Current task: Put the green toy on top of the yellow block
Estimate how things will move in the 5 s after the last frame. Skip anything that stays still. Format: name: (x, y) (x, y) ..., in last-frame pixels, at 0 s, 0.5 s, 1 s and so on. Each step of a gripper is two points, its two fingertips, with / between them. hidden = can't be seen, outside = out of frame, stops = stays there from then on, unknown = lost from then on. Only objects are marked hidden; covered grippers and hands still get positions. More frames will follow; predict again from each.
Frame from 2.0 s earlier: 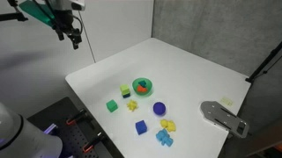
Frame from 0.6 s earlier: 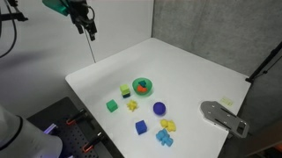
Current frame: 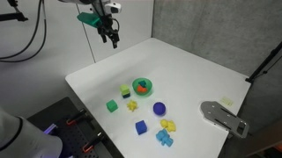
gripper: (115, 48)/(106, 43) (130, 56)/(122, 50) (140, 65)/(133, 59) (143, 75)/(139, 69) (144, 77)/(139, 71) (144, 83)/(140, 77) (145, 87)/(141, 81) (146, 88)/(142, 81) (145, 87)/(143, 83) (145, 85)/(144, 82) (146, 79)/(145, 77)

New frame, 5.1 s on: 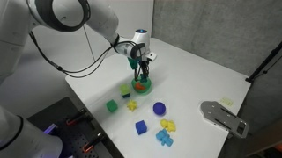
dark green toy: (144, 78) (142, 75) (135, 79) (127, 83) stops
gripper: (145, 78)/(144, 76) (144, 75)/(143, 73) (137, 78)/(135, 76) (129, 82)/(128, 81) (127, 84)/(125, 83) (128, 83)/(126, 82) (128, 83)/(125, 81) (130, 82)/(124, 77) (132, 78)/(126, 73) (134, 74)/(127, 69) (134, 64)/(126, 58)

